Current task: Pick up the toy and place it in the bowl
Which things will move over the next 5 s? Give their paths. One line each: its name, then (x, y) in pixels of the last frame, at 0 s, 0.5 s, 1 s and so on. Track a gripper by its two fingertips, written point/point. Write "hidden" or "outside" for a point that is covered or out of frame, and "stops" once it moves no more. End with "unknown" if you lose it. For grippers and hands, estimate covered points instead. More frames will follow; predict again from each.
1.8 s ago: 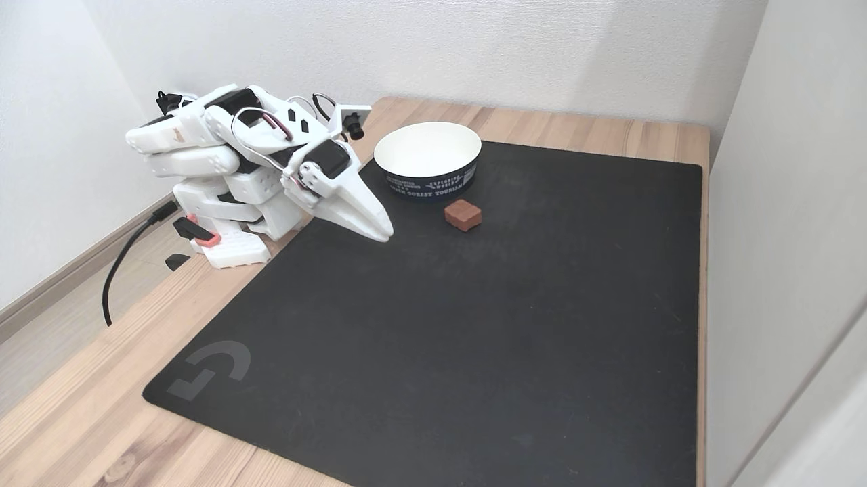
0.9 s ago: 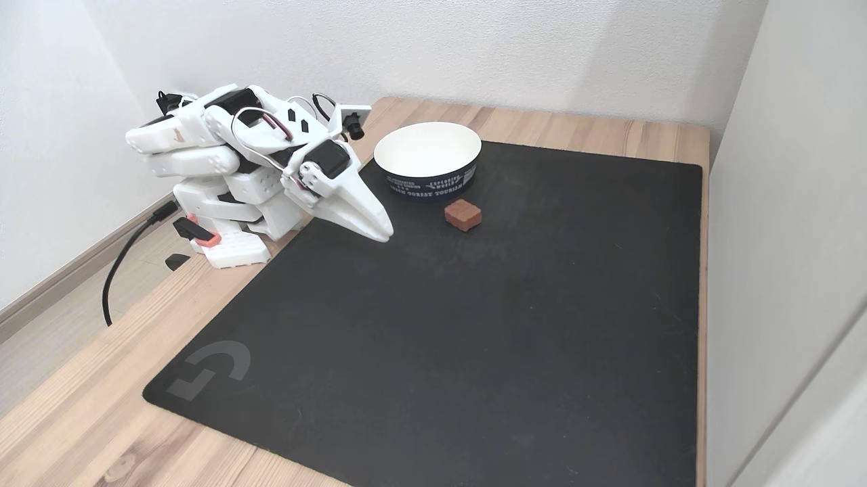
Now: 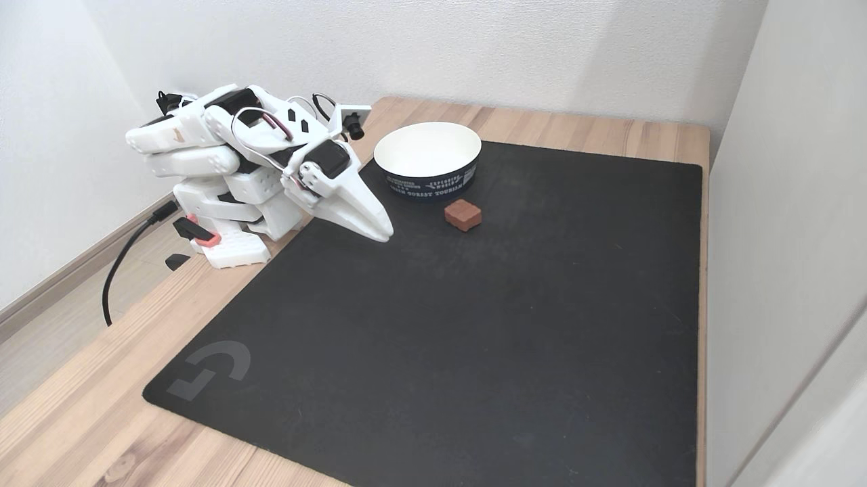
gripper: (384, 245)/(384, 245) (384, 245)/(384, 245) (384, 245)/(384, 245) (384, 245)/(384, 245) (384, 245)/(384, 245) (374, 228)/(375, 228) (419, 179)/(419, 179) (451, 171)/(451, 170) (464, 179)/(464, 179) (462, 189)/(462, 189) (462, 191)/(462, 191)

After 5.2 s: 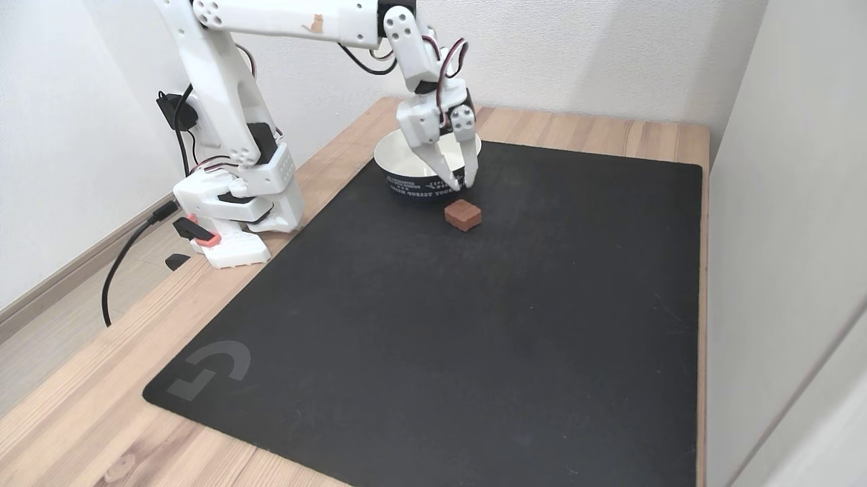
brown toy block: (463, 215) (463, 215) (463, 215) (463, 215) (463, 215) (463, 215) (463, 215) (464, 213) (484, 176) (470, 110) (447, 137)
gripper: (462, 191)/(462, 191) (460, 184)/(460, 184) (452, 189)/(452, 189) (442, 195)/(421, 177) (440, 204)/(419, 185) (439, 232)/(421, 210) (441, 239)/(423, 216) (456, 229)/(452, 226) (481, 191)/(477, 188) (471, 126)/(469, 123) (447, 152)/(445, 149)

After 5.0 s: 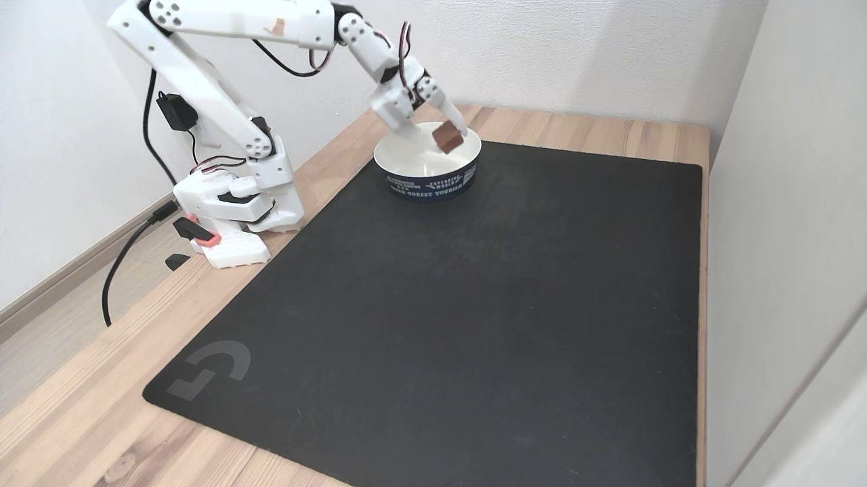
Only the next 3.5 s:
brown toy block: (447, 137) (442, 143) (446, 155) stops
gripper: (447, 152)/(445, 149) (441, 159)/(438, 153) (450, 149)/(444, 138) (486, 106)/(486, 106) (412, 201)/(412, 200) (393, 234)/(393, 233) (386, 243)/(386, 243) (386, 243)/(386, 243)

